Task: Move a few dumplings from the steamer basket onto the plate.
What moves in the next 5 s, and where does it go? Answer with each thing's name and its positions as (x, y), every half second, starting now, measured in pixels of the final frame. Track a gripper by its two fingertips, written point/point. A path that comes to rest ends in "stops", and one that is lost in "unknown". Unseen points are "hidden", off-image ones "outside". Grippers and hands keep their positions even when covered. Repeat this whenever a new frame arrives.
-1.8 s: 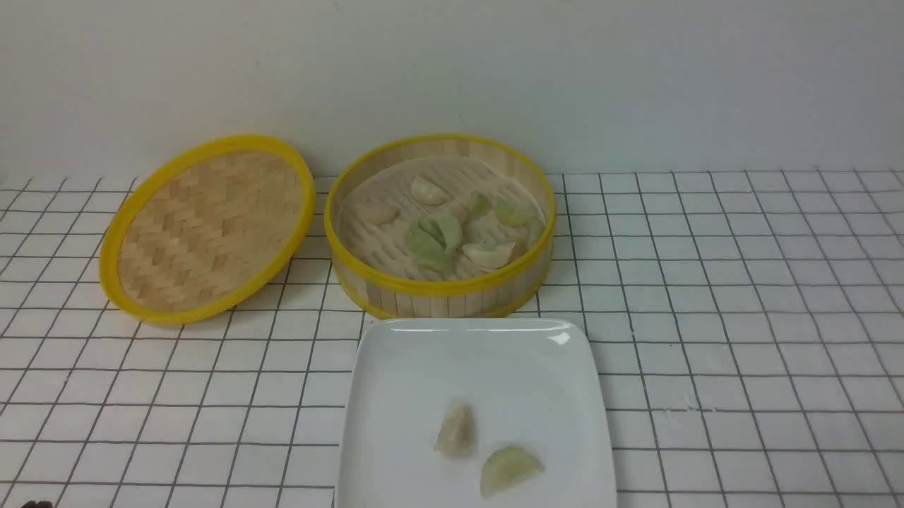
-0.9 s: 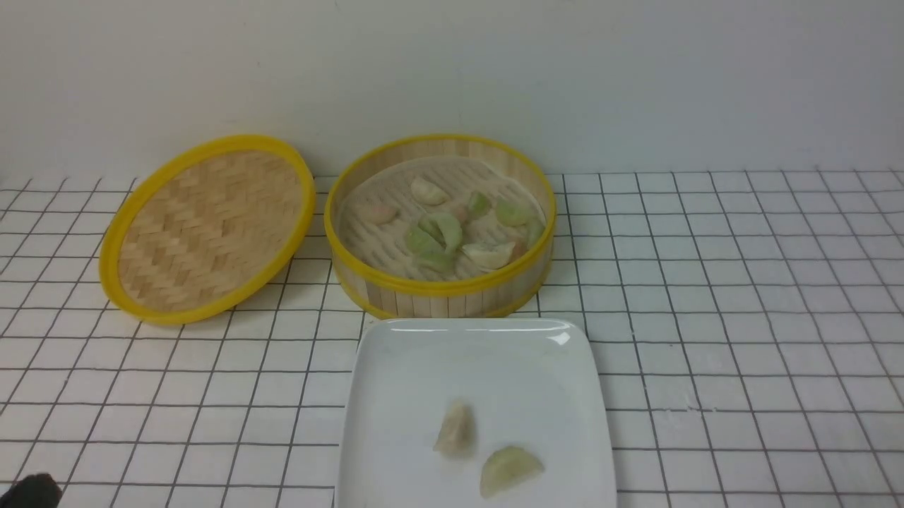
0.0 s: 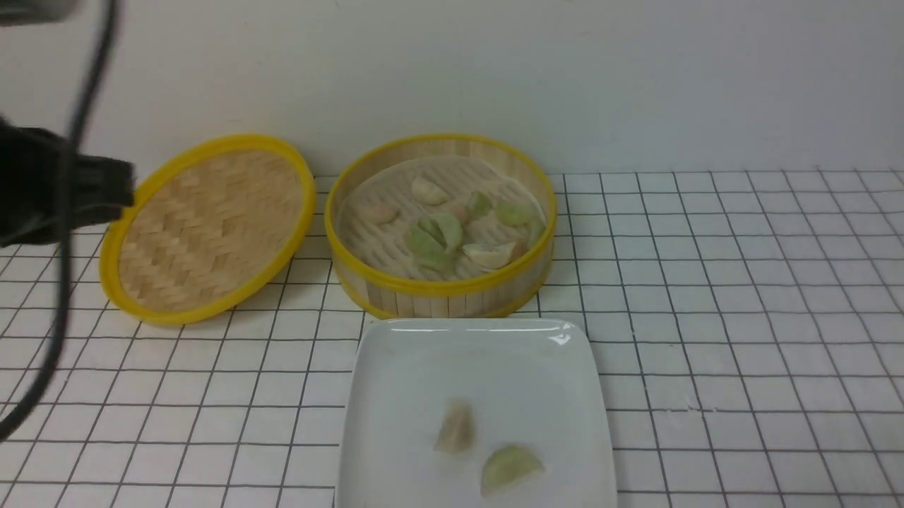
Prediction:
pale pink dumpling: (377, 213) (377, 213) (377, 213) hidden hidden hidden hidden (401, 488) stops
green dumpling: (435, 260) (435, 260) (435, 260) (435, 260) (435, 260) (435, 260) hidden (435, 260) (432, 252) (416, 274) (386, 354)
robot's left gripper: (114, 201)/(114, 201) (313, 176)/(313, 176) (377, 160)/(381, 161) (365, 195)/(397, 214) (378, 162)/(391, 169) (398, 287)/(416, 295) (416, 378)/(457, 403) (405, 193)/(457, 206) (418, 262)/(457, 271) (397, 190)/(432, 200) (346, 358)/(385, 368)

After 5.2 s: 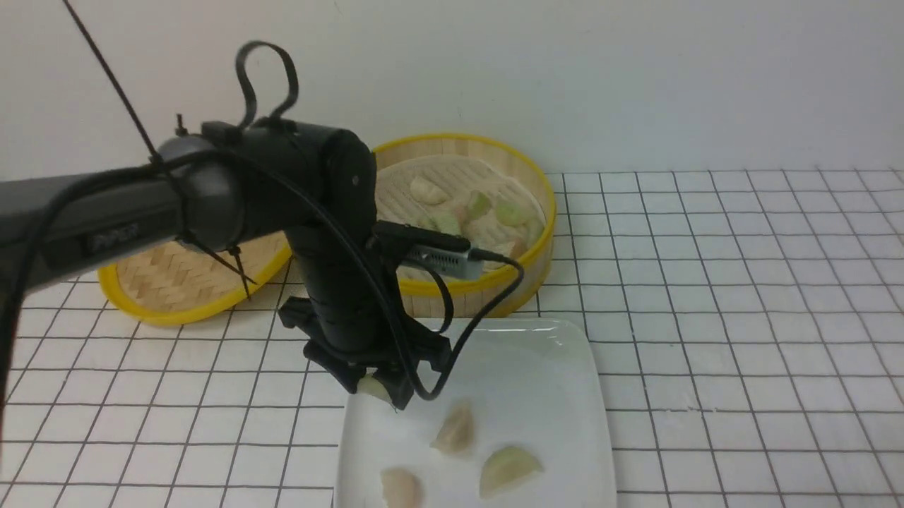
green dumpling: (374, 387) (394, 411) stops
green dumpling: hidden (422, 241) (422, 241) (422, 239) (419, 246) (418, 248) (417, 248) (415, 248) (412, 250) (412, 254) (424, 298)
robot's left gripper: (364, 388)/(402, 399) (390, 206)/(442, 218) (408, 227)/(451, 241) (419, 227)/(441, 235) (415, 151)/(415, 151) (388, 206)/(422, 220) (400, 224)/(446, 238) (396, 237)/(443, 250) (398, 245)/(432, 260) (400, 174)/(439, 187) (419, 338)/(459, 358)

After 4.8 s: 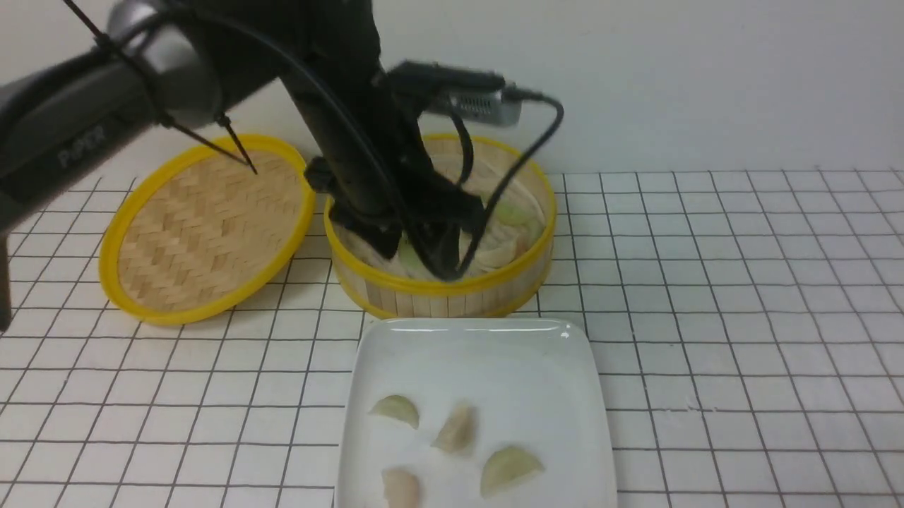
green dumpling: (412, 255) (441, 361) (453, 380) stops
robot's left gripper: (400, 253)/(445, 266) (425, 356)/(468, 378) (441, 277)/(446, 280) (316, 179)/(316, 179) outside (18, 448)/(18, 448) outside stops

